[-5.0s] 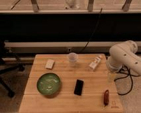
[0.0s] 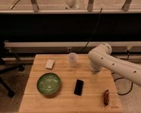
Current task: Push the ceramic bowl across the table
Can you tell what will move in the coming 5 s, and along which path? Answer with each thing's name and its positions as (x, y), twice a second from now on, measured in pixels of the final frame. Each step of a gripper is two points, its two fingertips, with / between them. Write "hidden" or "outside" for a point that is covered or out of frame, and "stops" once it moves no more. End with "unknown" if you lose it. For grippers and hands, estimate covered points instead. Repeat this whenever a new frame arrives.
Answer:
robot's right gripper: (93, 82)/(88, 67) (91, 83)/(86, 68) (90, 83)/(85, 68) (89, 84)/(83, 69) (88, 84)/(82, 69) (87, 85)/(81, 70) (86, 85)/(80, 71) (85, 86)/(79, 71) (84, 86)/(78, 72) (83, 86)/(77, 73) (81, 87)/(75, 73)

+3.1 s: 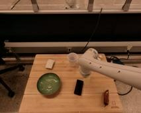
robot's right gripper: (85, 85)/(79, 71) (84, 86)/(78, 72) (83, 86)/(77, 72) (82, 86)/(76, 73) (81, 87)/(75, 73) (80, 87)/(74, 74) (79, 87)/(73, 74) (79, 88)/(72, 74) (78, 88)/(71, 75) (77, 88)/(70, 75) (76, 88)/(69, 75)

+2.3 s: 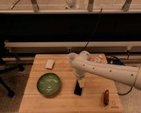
robot's right gripper: (81, 87)/(75, 73) (80, 87)/(74, 74) (79, 88)/(73, 74) (78, 88)/(72, 74) (77, 88)/(71, 75) (76, 88)/(70, 75) (75, 88)/(69, 76) (74, 89)/(68, 76) (73, 89)/(67, 76) (72, 88)/(66, 77) (70, 86)/(67, 80)

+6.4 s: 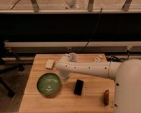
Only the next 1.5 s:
green ceramic bowl: (49, 84) (46, 85) (42, 86) (37, 86)
robot's right gripper: (64, 85)/(62, 82) (60, 84)/(59, 83) (56, 85)/(55, 84) (52, 87)/(51, 86)

